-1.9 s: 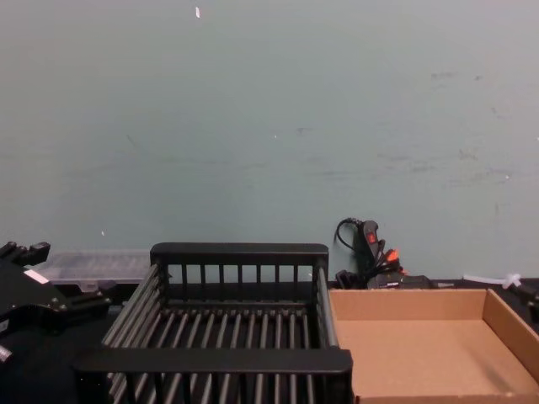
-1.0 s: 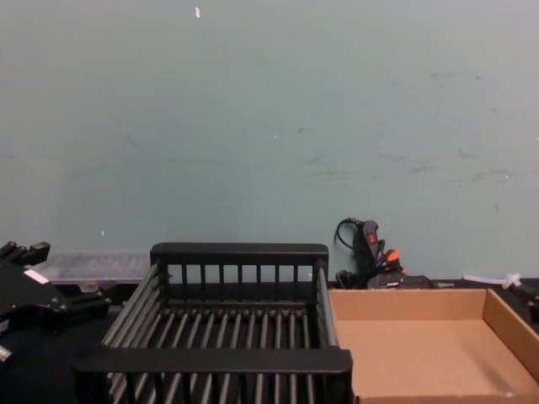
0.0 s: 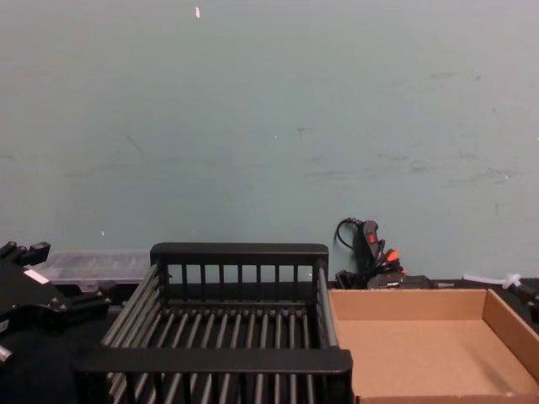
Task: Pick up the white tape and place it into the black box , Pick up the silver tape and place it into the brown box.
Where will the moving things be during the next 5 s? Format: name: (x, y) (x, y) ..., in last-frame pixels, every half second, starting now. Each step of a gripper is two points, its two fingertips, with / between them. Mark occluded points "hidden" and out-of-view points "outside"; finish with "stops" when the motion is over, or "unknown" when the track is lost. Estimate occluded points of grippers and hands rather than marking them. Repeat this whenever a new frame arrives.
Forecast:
robot's right gripper: (523, 282)/outside (522, 279)/outside (522, 270)/outside (524, 303)/outside (527, 363)/outside outside outside outside outside outside outside

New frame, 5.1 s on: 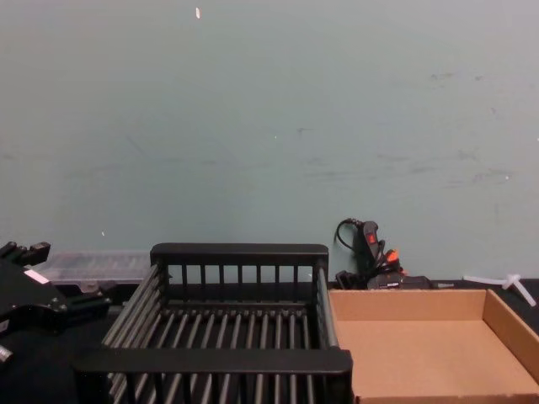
silver tape roll: hidden hidden hidden (519, 392) (503, 345) (480, 334) (458, 323) (445, 325) (438, 336) (442, 354) (443, 355)
robot's right gripper: outside outside outside (533, 389)/outside (511, 303)/(521, 299) (478, 265)/(488, 261) (462, 282)/(472, 279) (450, 306)/(459, 303) (446, 315)/(456, 312) (437, 316)/(462, 309) (424, 320)/(473, 306)

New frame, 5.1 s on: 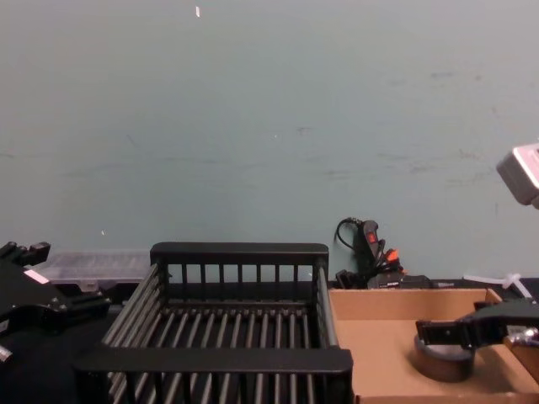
robot's right gripper: (422, 321)/(476, 305) (423, 298)/(478, 282) (429, 299)/(485, 277) (425, 373)/(481, 338) outside/(454, 399) outside outside outside outside outside outside

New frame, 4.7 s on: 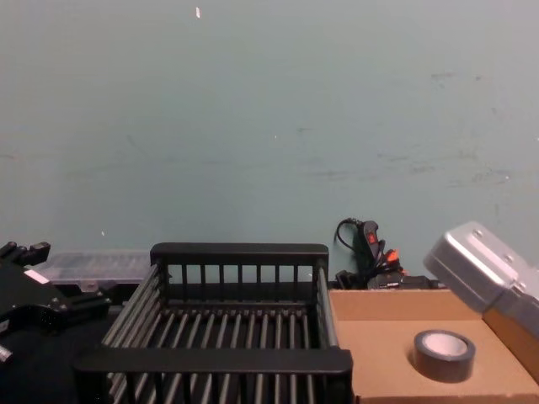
white tape roll: hidden hidden hidden hidden hidden hidden (347, 347) (319, 314) (292, 286) (271, 285) (255, 289)
robot's right gripper: outside outside outside outside outside (375, 358)/(381, 353) (370, 286)/(376, 281) (344, 255)/(350, 252) (317, 254)/(323, 251) (293, 248)/(299, 245) (280, 261)/(286, 259)

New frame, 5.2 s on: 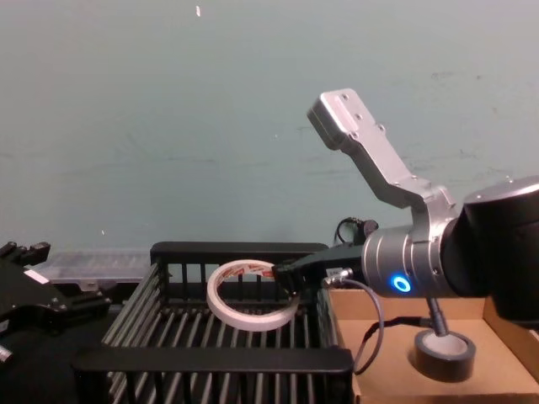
white tape roll: (253, 295) (254, 297) (260, 342) stops
robot's right gripper: (279, 266)/(285, 264) (279, 267)/(285, 265) (266, 272)/(293, 261) (254, 276)/(305, 257) (254, 257)/(308, 239) (289, 221)/(343, 204) (373, 215)/(428, 198) (437, 237)/(497, 218) (462, 265)/(524, 241) (474, 285)/(537, 260) (473, 286)/(536, 260)

